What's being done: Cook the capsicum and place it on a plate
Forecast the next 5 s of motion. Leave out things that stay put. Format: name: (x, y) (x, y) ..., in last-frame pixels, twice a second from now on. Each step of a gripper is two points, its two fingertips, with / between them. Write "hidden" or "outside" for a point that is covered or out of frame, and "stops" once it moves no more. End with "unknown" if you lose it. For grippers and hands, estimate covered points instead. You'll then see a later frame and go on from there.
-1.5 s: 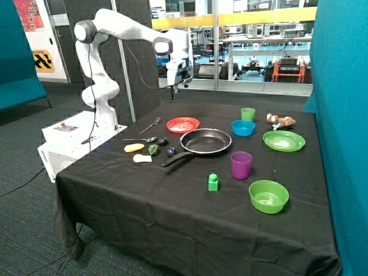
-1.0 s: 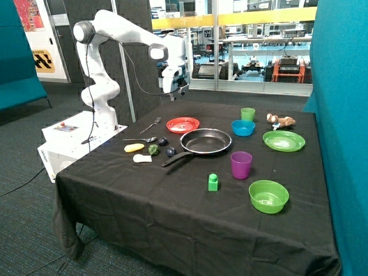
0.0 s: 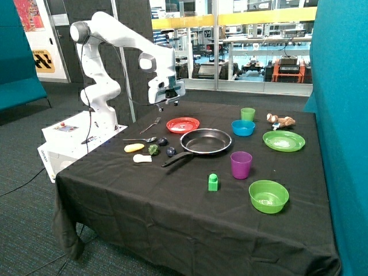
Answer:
gripper: (166, 110)/(172, 108) (159, 115)/(165, 113) (153, 120)/(160, 118) (147, 128)/(153, 126) (143, 135)/(149, 134) (145, 140)/(145, 140) (147, 142)/(147, 142) (149, 141)/(151, 141) (147, 144)/(154, 142) (150, 147)/(157, 145) (149, 150)/(157, 148)

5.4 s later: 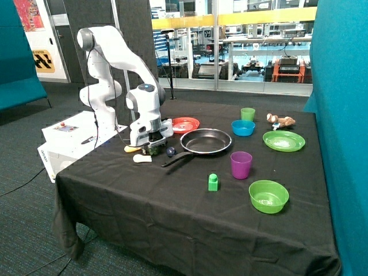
green capsicum: (154, 150) (154, 150) (156, 150) (157, 147) (162, 140) (173, 131) (185, 124) (191, 126) (195, 132) (198, 137) (198, 139)
gripper: (151, 151)/(158, 149) (153, 151)/(156, 150) (154, 151)/(155, 151) (156, 148)/(156, 148) (160, 141)/(161, 141) (172, 131)/(172, 131) (184, 126)/(184, 126) (190, 128)/(191, 128) (194, 133)/(194, 133) (198, 139)/(198, 139) (198, 141)/(199, 140)

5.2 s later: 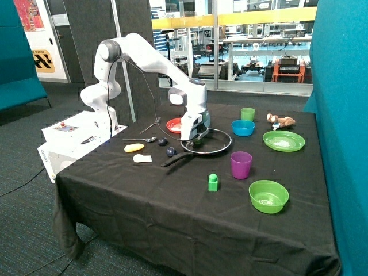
gripper: (196, 143)/(199, 141) (194, 143)/(198, 140) (196, 136)/(200, 132) (191, 125)/(195, 122) (182, 119)/(186, 116) (173, 117)/(177, 114) (168, 116)/(172, 114) (170, 117)/(174, 114) (177, 120)/(181, 117) (184, 124)/(188, 121) (191, 128)/(196, 125)

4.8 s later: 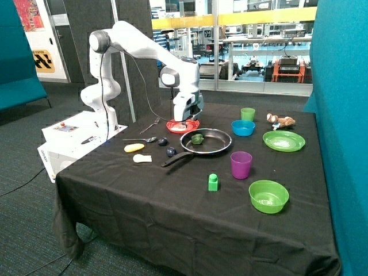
gripper: (188, 126)/(193, 123) (195, 131)/(199, 128) (198, 135)/(202, 131) (199, 137)/(203, 134) (197, 139)/(201, 136) (195, 140)/(198, 137) (196, 140)/(198, 138) (197, 141)/(199, 140) (197, 141)/(198, 141) (197, 141)/(197, 141) (196, 138)/(197, 138)

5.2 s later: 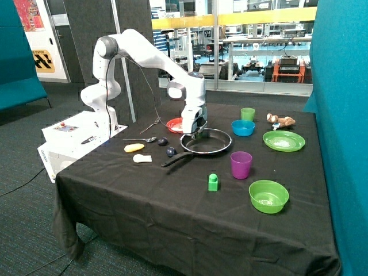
green capsicum: (196, 133) (192, 127) (188, 120) (184, 113) (182, 111) (181, 113) (181, 118) (182, 120) stops
gripper: (196, 136)/(197, 136) (194, 129)/(194, 129) (190, 122)/(190, 121) (184, 115)/(184, 115) (182, 114)/(182, 114) (181, 116)/(181, 116) (181, 121)/(181, 120) (182, 122)/(182, 122) stops

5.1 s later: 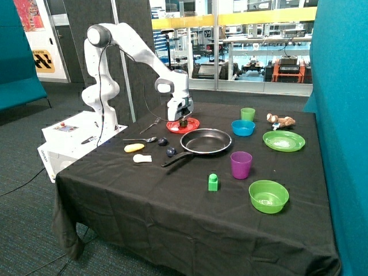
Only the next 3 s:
gripper: (183, 125)/(183, 124) (183, 124)/(184, 123) (182, 120)/(183, 119) (182, 115)/(183, 114) (180, 111)/(181, 110) (178, 108)/(182, 106) (180, 108)/(183, 106)

